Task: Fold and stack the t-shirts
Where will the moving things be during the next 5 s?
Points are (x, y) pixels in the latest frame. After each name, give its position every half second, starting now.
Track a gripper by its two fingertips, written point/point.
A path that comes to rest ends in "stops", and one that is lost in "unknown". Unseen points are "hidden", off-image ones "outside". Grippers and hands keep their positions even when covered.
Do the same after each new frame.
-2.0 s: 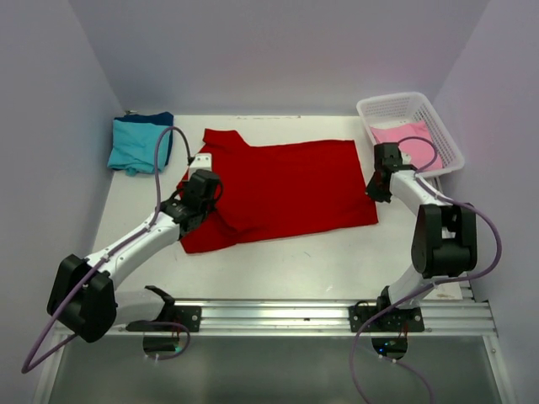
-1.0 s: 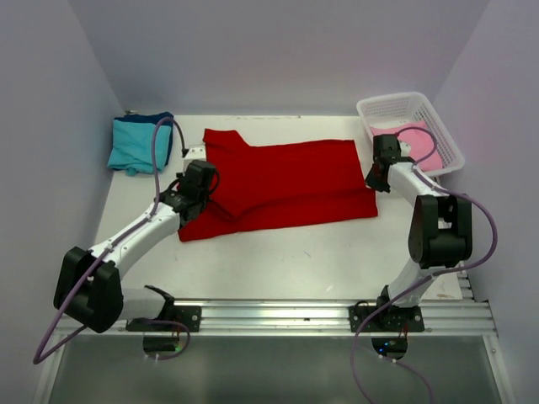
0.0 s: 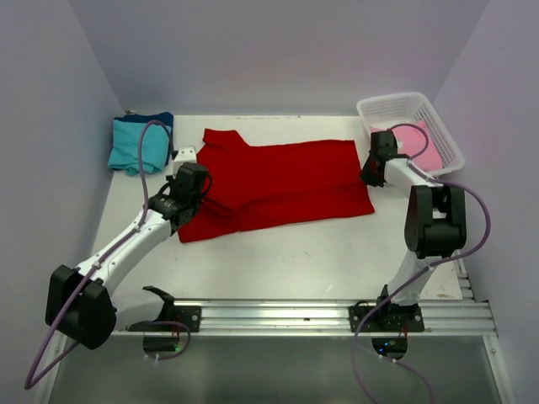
red t-shirt: (274, 184) (274, 184) (274, 184) (274, 184) (274, 184) (274, 184) (272, 186) (272, 189) (276, 198) (276, 203) (276, 203)
robot's left gripper: (186, 193)/(186, 193) (168, 196)/(198, 190) (189, 200)/(212, 196) (215, 223)/(215, 223) (208, 233)/(208, 233) (207, 234)/(207, 234) (206, 238)/(206, 238) (206, 241)/(206, 241) (208, 250)/(208, 250) (207, 254)/(207, 254) (207, 235)/(221, 230)
robot's right gripper: (366, 182)/(366, 182) (354, 169)/(378, 180) (351, 177)/(359, 179) (353, 196)/(353, 196) (358, 207)/(358, 207) (361, 216)/(361, 216) (357, 208)/(357, 208) (351, 204)/(351, 204) (359, 218)/(359, 218) (349, 210)/(354, 211) (281, 211)/(304, 208)

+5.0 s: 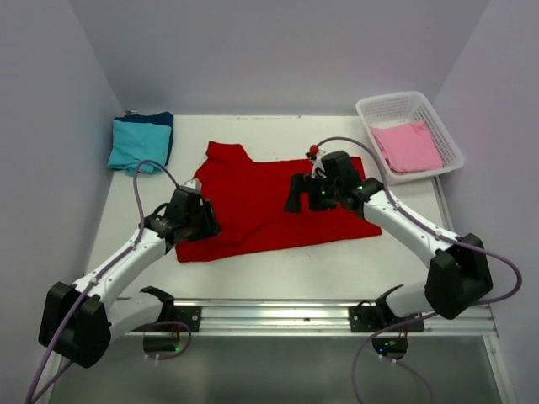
robot's left gripper: (207, 234)/(221, 229) (203, 228)/(215, 224) (199, 225)/(211, 220) (194, 227)/(207, 221) (192, 229)/(205, 223) (192, 228)/(204, 222) (193, 229)/(205, 223) (195, 235)/(207, 229) (201, 241)/(213, 236) (207, 236)/(218, 232) (206, 236)/(217, 231)
robot's right gripper: (285, 208)/(308, 206) (246, 237)/(263, 230) (235, 245)/(244, 239) (230, 244)/(241, 236) (235, 247)/(241, 241) (237, 244)/(239, 242) (237, 240)/(237, 240) (235, 213)/(235, 213) (245, 208)/(245, 208) (255, 214)/(255, 214) (257, 212)/(257, 212)

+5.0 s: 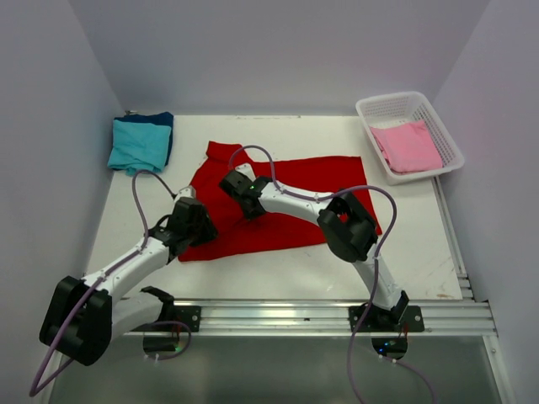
robot's left gripper: (206, 236)/(217, 231) (213, 229)/(215, 229) (214, 225)/(214, 225) (212, 219)/(212, 219) (211, 205)/(211, 205) (203, 206)/(203, 206) (202, 202)/(217, 191) (198, 200)/(216, 187) (210, 154)/(217, 150) (199, 150)/(212, 144) (204, 144)/(214, 139)
robot's right gripper: (257, 212)/(257, 212) (257, 213)/(257, 213) (257, 213)/(257, 213) (251, 216)/(269, 210) (258, 217)/(284, 208) (262, 216)/(289, 208) (265, 215)/(292, 207) (267, 213)/(295, 205) (291, 182)/(319, 178) (298, 191)/(327, 186) (301, 193)/(330, 188)

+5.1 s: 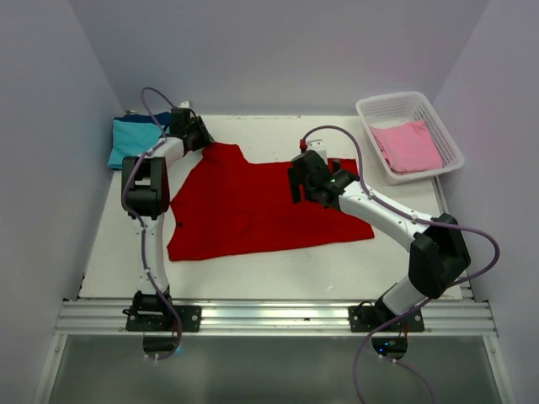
robot's left gripper: (207, 143)/(214, 139) (215, 142)/(215, 142) (212, 131)/(212, 131) (210, 137)/(210, 137) (210, 146)/(210, 146) stops
robot's right gripper: (301, 193)/(330, 188) (302, 192)/(331, 188) (314, 179)/(342, 179) (333, 155)/(358, 161) (336, 152)/(358, 159) (342, 159)/(361, 167) (343, 157)/(357, 165) (349, 154)/(358, 160) (350, 153)/(359, 159) (353, 159)/(354, 159) (354, 161)/(354, 161)

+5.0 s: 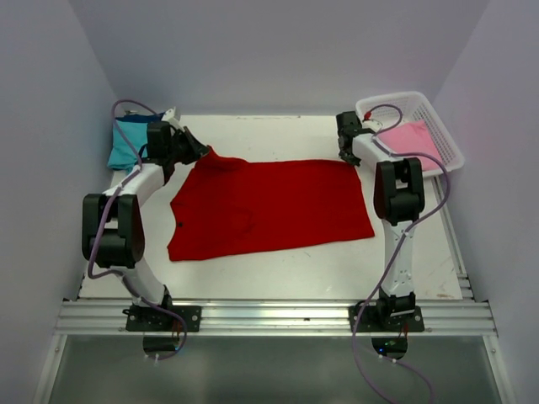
red t-shirt: (269, 205) (269, 207) (270, 215) (270, 219) stops
robot's left gripper: (209, 149)/(209, 149) (201, 164)/(201, 164) (188, 178)/(188, 178) (187, 200)/(187, 200) (187, 206)/(187, 206) (188, 219)/(188, 219) (179, 226)/(196, 218) (188, 204)/(191, 202) (199, 209)/(199, 209) (203, 218)/(203, 218) (204, 227)/(204, 227)
robot's right gripper: (354, 161)/(354, 161) (359, 157)/(359, 157) (361, 171)/(361, 171) (363, 175)/(363, 175) (363, 189)/(363, 189) (362, 192)/(362, 192) (356, 188)/(370, 194) (358, 182)/(358, 182) (346, 188)/(346, 188) (342, 197)/(342, 197) (338, 210)/(338, 210)

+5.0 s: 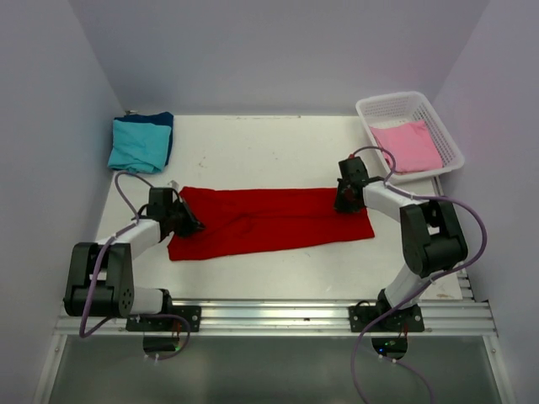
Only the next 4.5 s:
red t-shirt: (269, 221) (269, 215) (270, 207) (271, 204) (271, 204) (269, 207) (265, 212) (263, 215) (266, 217) (269, 218)
robot's left gripper: (204, 227)/(204, 227) (208, 213)/(208, 213) (211, 183)/(211, 183) (214, 176)/(214, 176) (215, 176)/(215, 176) (216, 174)/(216, 174) (230, 159)/(230, 159) (240, 151)/(240, 151) (255, 147)/(255, 147) (258, 144)/(258, 144)
robot's right gripper: (338, 210)/(338, 210) (333, 221)/(333, 221) (330, 234)/(330, 234) (337, 213)/(337, 213) (342, 211)/(342, 211) (337, 230)/(337, 230) (309, 255)/(309, 255) (291, 276)/(291, 276) (278, 292)/(278, 292) (255, 274)/(255, 274)

